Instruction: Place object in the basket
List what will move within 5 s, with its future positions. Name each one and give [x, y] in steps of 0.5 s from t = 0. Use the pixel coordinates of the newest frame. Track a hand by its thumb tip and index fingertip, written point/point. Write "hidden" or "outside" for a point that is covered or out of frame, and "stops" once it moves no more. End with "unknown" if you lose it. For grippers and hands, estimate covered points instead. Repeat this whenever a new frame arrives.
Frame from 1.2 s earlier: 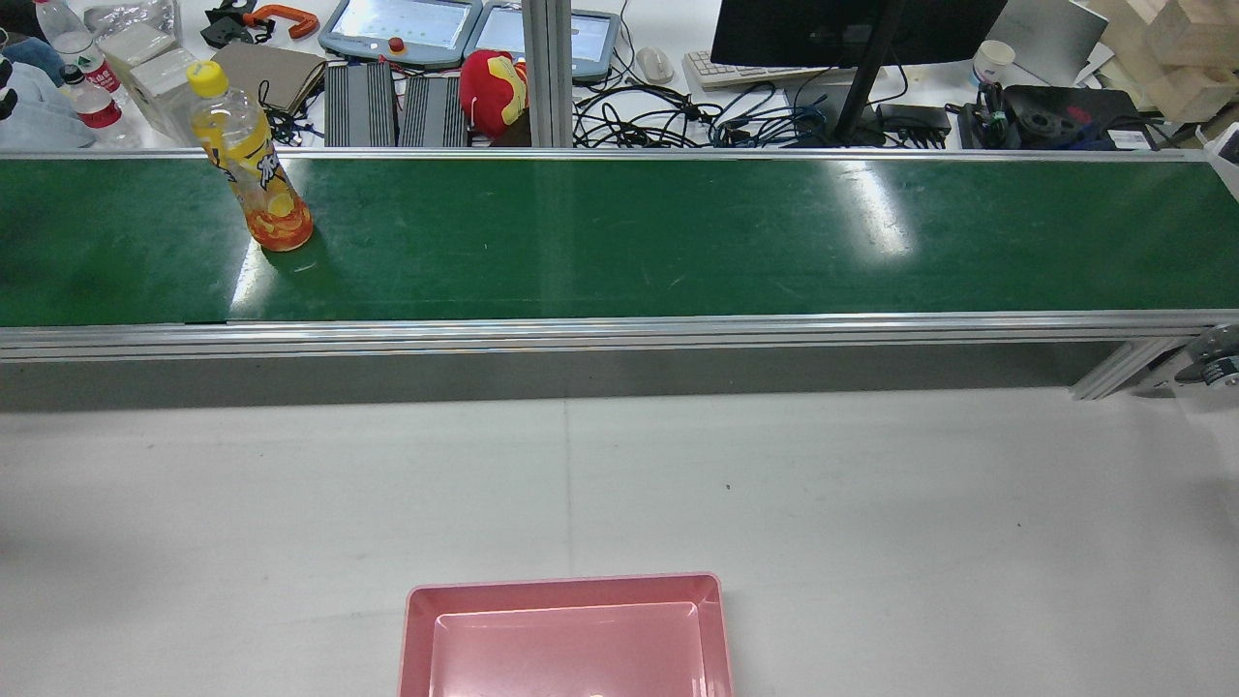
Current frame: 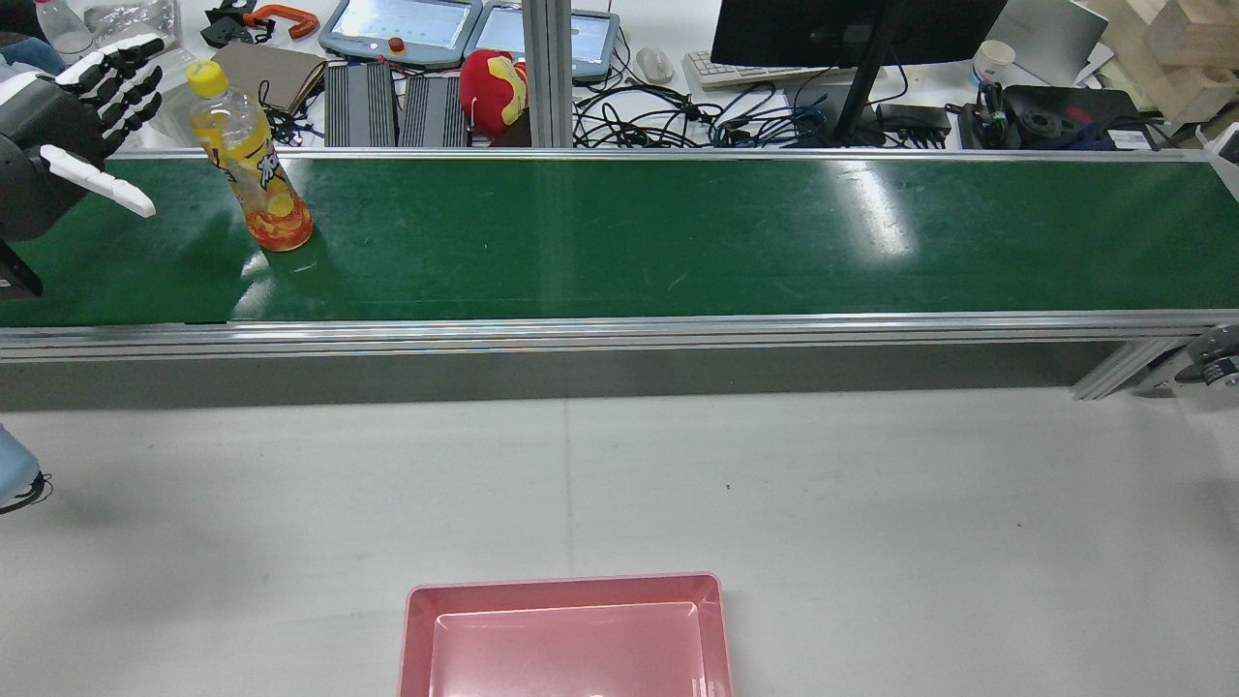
yellow-capped drink bottle: [252, 161] [252, 161] [252, 161] [256, 161] [272, 155] [292, 143] [370, 190] [515, 410] [546, 565] [519, 620] [506, 630]
five-fingered robot hand: [151, 211]/[161, 43] [197, 230]/[208, 63] [229, 227]/[240, 62] [268, 180]/[280, 73] [306, 141]/[319, 103] [321, 132]/[333, 120] [397, 188]/[418, 168] [550, 432]/[573, 393] [587, 599]/[612, 548] [557, 660]/[590, 592] [550, 683]/[589, 533]

